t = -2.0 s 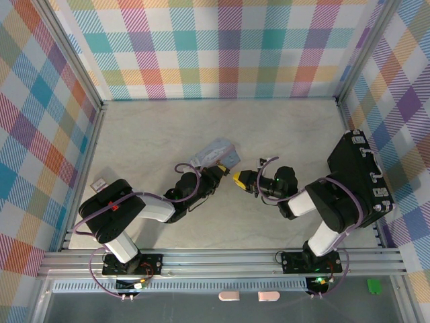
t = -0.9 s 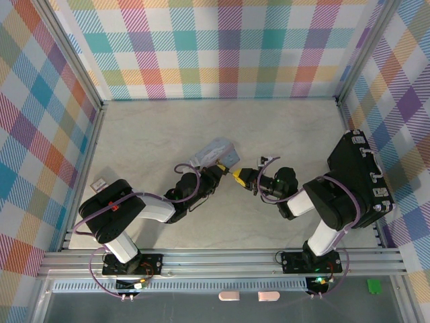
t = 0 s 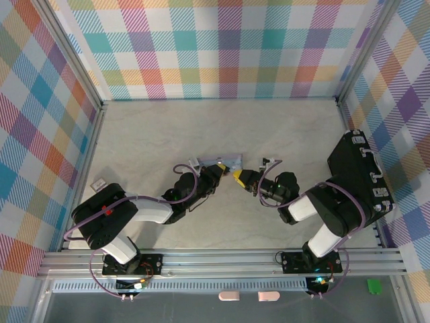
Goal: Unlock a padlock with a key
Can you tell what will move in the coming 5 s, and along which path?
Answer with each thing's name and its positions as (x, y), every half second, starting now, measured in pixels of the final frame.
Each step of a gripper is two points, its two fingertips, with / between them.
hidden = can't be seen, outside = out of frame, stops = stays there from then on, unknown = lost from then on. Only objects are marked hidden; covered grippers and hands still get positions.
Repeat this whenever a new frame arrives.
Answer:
light blue cartoon tin box: (220, 166) (220, 168) (222, 174) (227, 176) (231, 178) (232, 177) (232, 174) (232, 171) (231, 170) (229, 167) (228, 166)
small padlock: (220, 164) (221, 168) (221, 185) (226, 188) (230, 190) (231, 189) (231, 185) (231, 181) (230, 178) (227, 178) (225, 179)
small silver key: (232, 173) (234, 178) (231, 195) (235, 197) (240, 199) (241, 198) (240, 194) (241, 189) (240, 186) (236, 186) (235, 186)
robot's left gripper: (224, 166)/(224, 165) (226, 171)/(226, 170) (224, 189)/(225, 188) (227, 198)/(228, 197) (233, 195)/(233, 194) (234, 193)/(235, 192) (235, 187)/(235, 186) (235, 183)/(235, 181) (232, 180)/(233, 179) (229, 180)/(229, 179) (228, 182)/(228, 181)
robot's right gripper: (235, 171)/(235, 171) (238, 176)/(238, 176) (235, 193)/(235, 193) (237, 202)/(237, 202) (243, 200)/(243, 200) (244, 199)/(244, 199) (244, 193)/(244, 193) (246, 188)/(246, 188) (244, 185)/(244, 185) (239, 184)/(239, 184) (238, 185)/(238, 185)

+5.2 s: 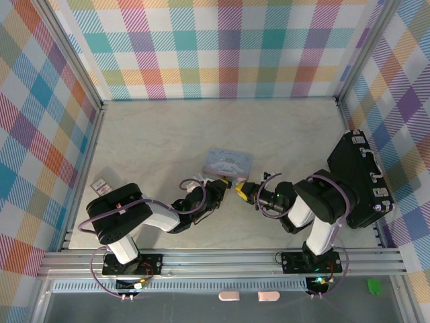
light blue cartoon tin box: (228, 166) (223, 167) (220, 168) (223, 170) (229, 171) (233, 174) (234, 174) (234, 174) (235, 173) (232, 173) (222, 175)
small padlock: (224, 180) (223, 182) (221, 184) (222, 187) (227, 190) (231, 192) (232, 192) (232, 192) (233, 191) (231, 189) (224, 189)
small silver key: (235, 186) (233, 187) (231, 188) (232, 191) (236, 194) (243, 198) (250, 196) (252, 197) (252, 198) (247, 195) (239, 188)
robot's left gripper: (228, 182)/(228, 181) (226, 182)/(226, 181) (225, 184)/(226, 183) (225, 189)/(226, 188) (230, 194)/(231, 192) (230, 200)/(233, 196) (222, 194)/(231, 194) (225, 195)/(234, 198) (232, 189)/(238, 191) (233, 189)/(235, 190) (227, 194)/(229, 194)
robot's right gripper: (238, 185)/(238, 185) (235, 184)/(235, 184) (233, 185)/(233, 186) (235, 190)/(235, 190) (240, 195)/(240, 195) (245, 195)/(245, 195) (255, 194)/(255, 195) (256, 197)/(256, 197) (256, 196)/(256, 197) (254, 201)/(254, 201) (243, 187)/(243, 187)

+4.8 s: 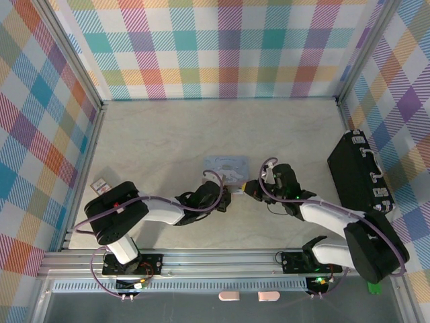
light blue cartoon tin box: (226, 174) (219, 175) (217, 174) (216, 174) (216, 173) (217, 172) (215, 168) (213, 165) (215, 162) (216, 160) (218, 160)
small padlock: (226, 189) (222, 190) (221, 190) (221, 190) (221, 189) (222, 186) (221, 182) (218, 177) (221, 174) (222, 172) (222, 169)
small silver key: (241, 188) (237, 187) (237, 185) (237, 186) (238, 187) (239, 188) (241, 190) (234, 192) (232, 187) (235, 180) (235, 179)
robot's left gripper: (228, 192)/(231, 193) (224, 195)/(227, 195) (221, 198)/(225, 199) (220, 196)/(226, 197) (220, 193)/(228, 194) (224, 191)/(226, 191) (224, 187)/(226, 187) (222, 182)/(223, 181) (226, 177)/(227, 175) (227, 176)/(227, 174) (227, 171)/(227, 170)
robot's right gripper: (244, 186)/(245, 186) (240, 185)/(240, 185) (240, 182)/(240, 182) (241, 184)/(241, 184) (242, 183)/(242, 183) (243, 185)/(243, 185) (244, 186)/(244, 186) (237, 188)/(237, 188) (236, 184)/(236, 184) (239, 179)/(239, 179) (239, 177)/(239, 177)

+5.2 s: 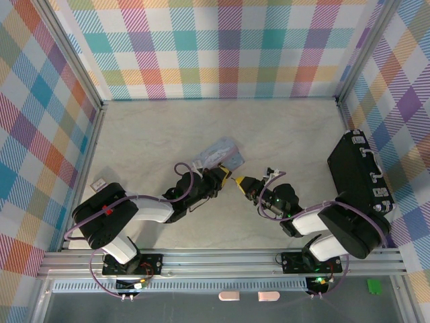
robot's right gripper: (239, 177)/(239, 177) (239, 176)/(239, 176) (238, 175)/(238, 175) (238, 174)/(238, 174) (238, 173)/(238, 173) (237, 172)/(237, 172) (238, 171)/(238, 172) (238, 172)/(238, 172) (238, 172)/(238, 172) (233, 171)/(233, 171) (236, 169)/(236, 169)

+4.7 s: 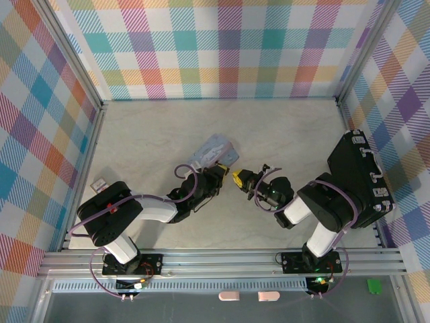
light blue cartoon tin box: (213, 156) (213, 154) (212, 154) (211, 153) (212, 153) (216, 153) (220, 153) (222, 153) (226, 155) (229, 159) (229, 160)
small padlock: (220, 165) (220, 161) (218, 161) (218, 160) (219, 160) (223, 158) (226, 157) (228, 158) (233, 162) (236, 165) (236, 167)
small silver key: (232, 174) (234, 168) (232, 167) (231, 167) (231, 168) (233, 166) (235, 165) (237, 167) (241, 172) (244, 175) (246, 182)
robot's left gripper: (226, 168)/(226, 167) (227, 165)/(227, 164) (225, 164)/(226, 163) (226, 165)/(226, 163) (225, 164)/(225, 163) (228, 162)/(229, 160) (231, 160)/(232, 159) (235, 163)/(236, 161) (239, 166)/(240, 164) (241, 169)/(242, 168) (242, 173)/(243, 172)
robot's right gripper: (236, 170)/(236, 170) (235, 166)/(235, 166) (233, 164)/(233, 164) (233, 166)/(233, 166) (231, 168)/(231, 168) (234, 165)/(234, 165) (236, 164)/(236, 164) (240, 166)/(240, 166) (244, 169)/(244, 169) (244, 173)/(244, 173) (244, 176)/(244, 176)

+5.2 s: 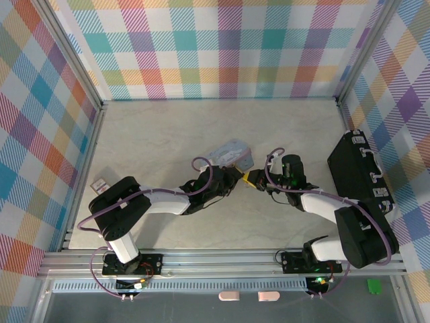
light blue cartoon tin box: (228, 160) (226, 161) (226, 161) (229, 165) (230, 166) (230, 166) (230, 166) (231, 166) (230, 167) (227, 170) (225, 173)
small padlock: (235, 168) (234, 173) (233, 175) (235, 176) (236, 176) (236, 176) (236, 177) (237, 178) (235, 181) (229, 185) (224, 188)
small silver key: (247, 186) (247, 189) (247, 190) (248, 191) (249, 191) (249, 191) (249, 191) (249, 191) (245, 193) (238, 195) (231, 198)
robot's left gripper: (242, 173)/(243, 171) (240, 178)/(241, 177) (239, 179)/(240, 178) (241, 181)/(242, 179) (239, 179)/(240, 178) (240, 180)/(240, 178) (240, 180)/(241, 179) (242, 182)/(242, 181) (244, 184)/(245, 183) (240, 187)/(241, 185) (226, 191)/(227, 189)
robot's right gripper: (244, 176)/(244, 176) (244, 180)/(244, 180) (244, 180)/(244, 180) (250, 179)/(250, 181) (256, 177)/(258, 181) (253, 187)/(255, 191) (251, 187)/(252, 190) (251, 188)/(252, 189) (250, 189)/(250, 190) (252, 185)/(255, 188) (238, 206)/(244, 201)

